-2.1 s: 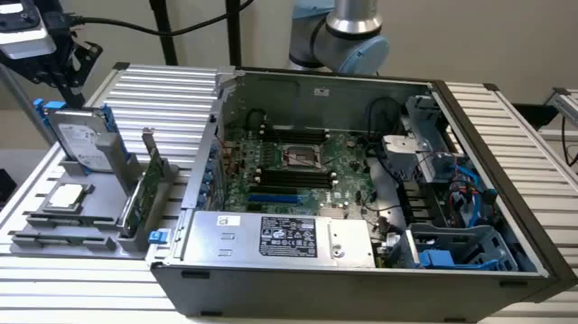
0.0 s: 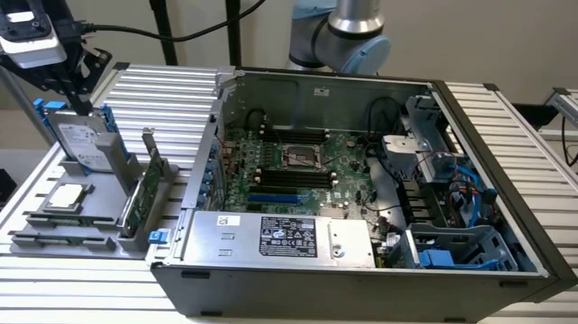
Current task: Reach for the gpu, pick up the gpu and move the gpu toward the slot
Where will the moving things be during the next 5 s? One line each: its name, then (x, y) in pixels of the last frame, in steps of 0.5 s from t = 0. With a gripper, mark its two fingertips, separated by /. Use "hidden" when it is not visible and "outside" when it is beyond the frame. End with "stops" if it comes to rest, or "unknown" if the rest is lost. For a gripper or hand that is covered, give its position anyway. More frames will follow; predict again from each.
gripper: (85, 111)/(84, 111) (93, 118)/(92, 118) (101, 125)/(100, 125) (109, 132)/(108, 132) (115, 137)/(114, 137) (115, 137)/(114, 137) (115, 137)/(114, 137) (115, 137)/(114, 137) (124, 137)/(105, 137) (129, 138)/(101, 137) (131, 143)/(103, 142)

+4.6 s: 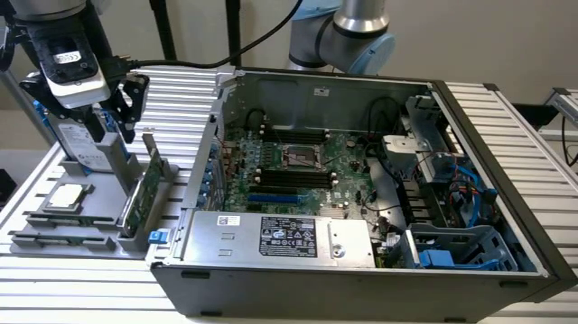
gripper: (129, 139)/(101, 138) (131, 144)/(103, 143) (133, 149)/(105, 149) (134, 155)/(107, 154) (136, 160)/(109, 159) (138, 164)/(111, 163) (139, 168)/(114, 167) (141, 172)/(116, 171) (143, 176)/(118, 175) (145, 180)/(121, 179) (148, 183)/(124, 182)

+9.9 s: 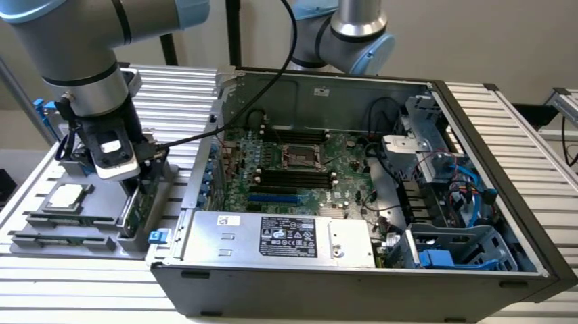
green graphics card: (143, 192) (143, 192) (143, 192) (142, 191) (141, 190) (140, 188) (138, 185) (135, 181) (133, 176) (129, 169) (125, 162)
gripper: (145, 190)/(133, 190) (144, 190)/(134, 190) (144, 190)/(134, 190) (143, 189)/(133, 189) (142, 189)/(132, 188) (141, 188)/(131, 187) (140, 185)/(130, 184) (138, 181)/(128, 180) (135, 173)/(125, 172) (132, 163)/(121, 162) (129, 153)/(117, 152)

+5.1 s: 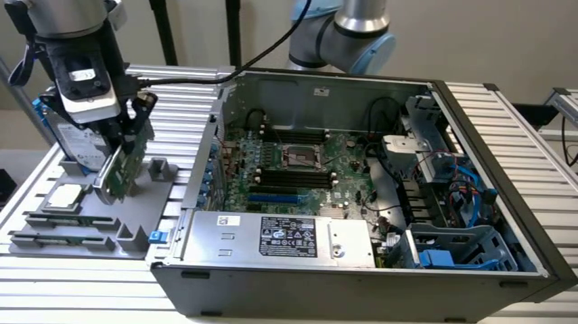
green graphics card: (124, 160) (127, 151) (132, 140) (141, 129) (153, 120) (167, 113) (184, 111) (201, 110) (219, 109) (238, 108) (258, 106)
gripper: (128, 150)/(117, 149) (129, 139)/(117, 138) (137, 127)/(125, 126) (146, 114)/(133, 112) (159, 102)/(146, 100) (174, 95)/(161, 93) (192, 93)/(178, 92) (211, 94)/(197, 92) (230, 94)/(216, 92) (248, 95)/(235, 93) (267, 95)/(254, 93)

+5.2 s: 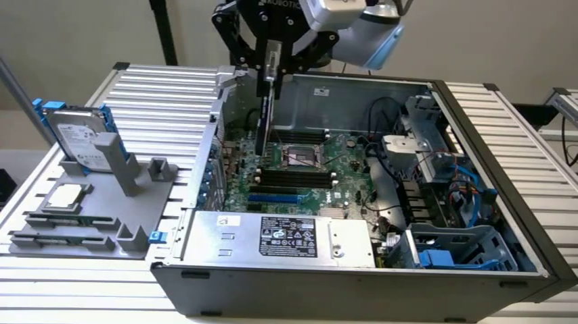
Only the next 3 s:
green graphics card: (266, 105) (277, 104) (287, 104) (297, 104) (309, 106) (317, 108) (320, 109)
gripper: (274, 95)/(261, 93) (285, 94)/(273, 92) (295, 94)/(283, 92) (306, 95)/(294, 93) (315, 96)/(304, 95) (324, 98)/(313, 97) (326, 99)/(315, 98)

